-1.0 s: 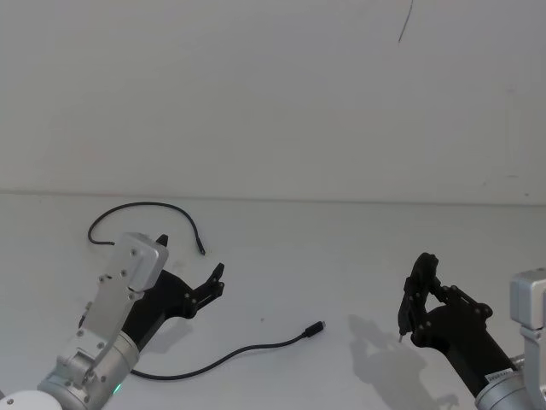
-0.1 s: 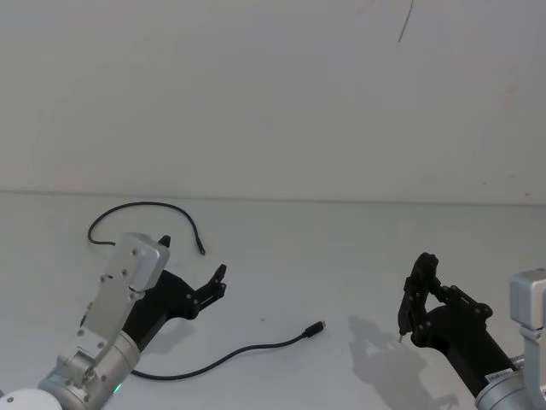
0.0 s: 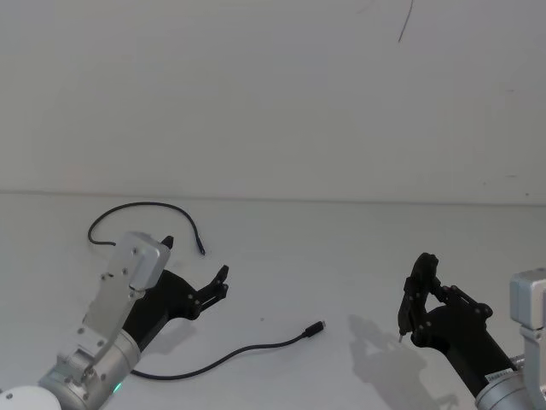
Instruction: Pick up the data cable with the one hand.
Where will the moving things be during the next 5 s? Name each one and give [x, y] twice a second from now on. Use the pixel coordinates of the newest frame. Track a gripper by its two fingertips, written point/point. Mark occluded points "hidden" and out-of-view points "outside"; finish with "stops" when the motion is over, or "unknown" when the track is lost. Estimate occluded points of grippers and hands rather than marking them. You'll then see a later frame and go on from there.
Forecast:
robot's left gripper: [174, 237]/[226, 268] [197, 251]/[243, 287] [209, 274]/[250, 314] [217, 283]/[254, 326] [224, 297]/[258, 341] [232, 306]/[263, 351] [241, 316]/[271, 359] [251, 325]/[270, 352] [257, 335]/[262, 343] [259, 335]/[261, 338] [275, 313]/[277, 317]

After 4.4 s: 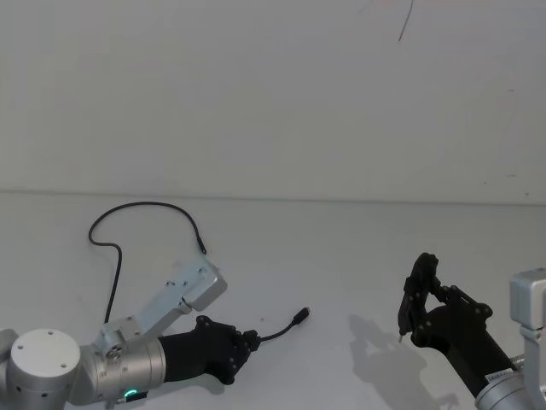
black test pen: [415, 292] [415, 292] [415, 292] [415, 291] [413, 283] [406, 271] [397, 260] [389, 255] [380, 252] [371, 250] [365, 249]
robot's left gripper: [258, 337]/[260, 340] [272, 317]/[274, 320] [274, 314]/[276, 318] [263, 320]/[264, 324] [261, 323]/[262, 327] stops
robot's right gripper: [411, 283]/[427, 279] [411, 283]/[427, 279] [411, 283]/[427, 279] [411, 283]/[427, 279] [411, 277]/[427, 274] [400, 257]/[416, 254] [393, 250]/[409, 247] [387, 243]/[403, 240] [375, 241]/[391, 237] [367, 239]/[383, 235] [362, 238]/[377, 235]

